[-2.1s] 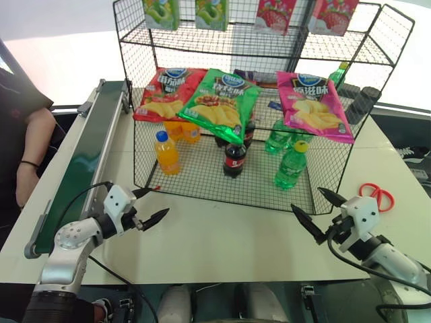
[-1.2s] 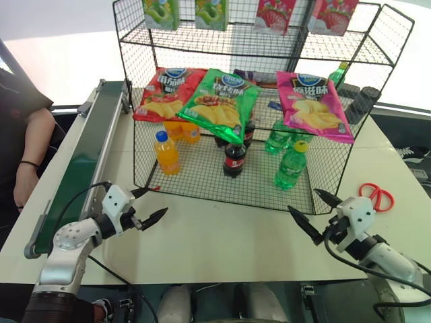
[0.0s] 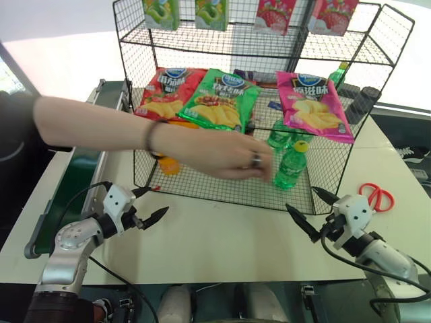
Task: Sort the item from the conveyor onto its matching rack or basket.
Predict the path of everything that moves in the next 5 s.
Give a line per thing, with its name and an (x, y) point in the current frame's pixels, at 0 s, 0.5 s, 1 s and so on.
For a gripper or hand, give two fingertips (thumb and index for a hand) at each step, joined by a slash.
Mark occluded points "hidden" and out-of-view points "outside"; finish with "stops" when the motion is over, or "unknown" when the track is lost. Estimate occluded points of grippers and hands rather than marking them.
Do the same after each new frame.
green soda bottle with yellow cap: (291, 166) (291, 166) (286, 166) (216, 156) (59, 73) (87, 64) (99, 71) (94, 81) (90, 92) (83, 105) (74, 121)
left gripper: (153, 187)/(169, 207) (153, 184)/(170, 204) (153, 184)/(170, 204) (153, 185)/(171, 204) (145, 179)/(163, 195) (96, 156)/(122, 161) (59, 167)/(89, 160) (57, 166)/(88, 159) (51, 166)/(83, 159) stops
right gripper: (286, 203)/(311, 186) (285, 202)/(310, 186) (284, 203)/(310, 186) (284, 204)/(310, 187) (281, 203)/(306, 186) (262, 200)/(285, 180) (224, 203)/(245, 179) (215, 204)/(234, 181) (211, 203)/(230, 179) (208, 208)/(224, 181) (205, 214)/(219, 184)
human hand: (259, 160)/(273, 153) (306, 147)/(334, 148) (288, 145)/(298, 141) (205, 124)/(223, 123) (18, 28)/(36, 17) (69, 47)/(80, 42) (85, 52)/(95, 48) outside outside outside outside

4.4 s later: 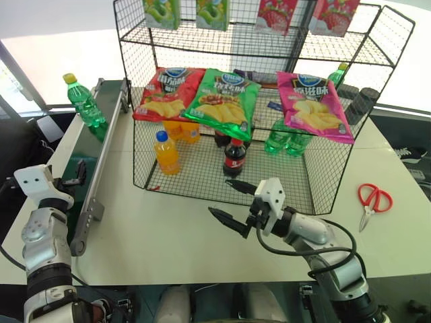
green soda bottle with yellow cap: (85, 102) (76, 118) (67, 134) (54, 153) (49, 163) (129, 168) (203, 185) (222, 187) (242, 178) (276, 168) (295, 162)
left gripper: (51, 166)/(82, 159) (50, 167)/(82, 161) (50, 168)/(82, 162) (49, 168)/(80, 162) (47, 171)/(76, 163) (127, 172)/(152, 178) (205, 182)/(216, 204) (222, 183)/(231, 210) (222, 179)/(233, 212) (214, 180)/(225, 211) (209, 180)/(221, 210)
right gripper: (208, 207)/(225, 180) (205, 213)/(220, 184) (202, 219)/(215, 187) (201, 222)/(213, 189) (201, 222)/(214, 189) (206, 210)/(220, 178) (205, 201)/(219, 173) (208, 199)/(221, 175) (227, 185)/(244, 168) (263, 169)/(283, 162) (284, 159)/(308, 158)

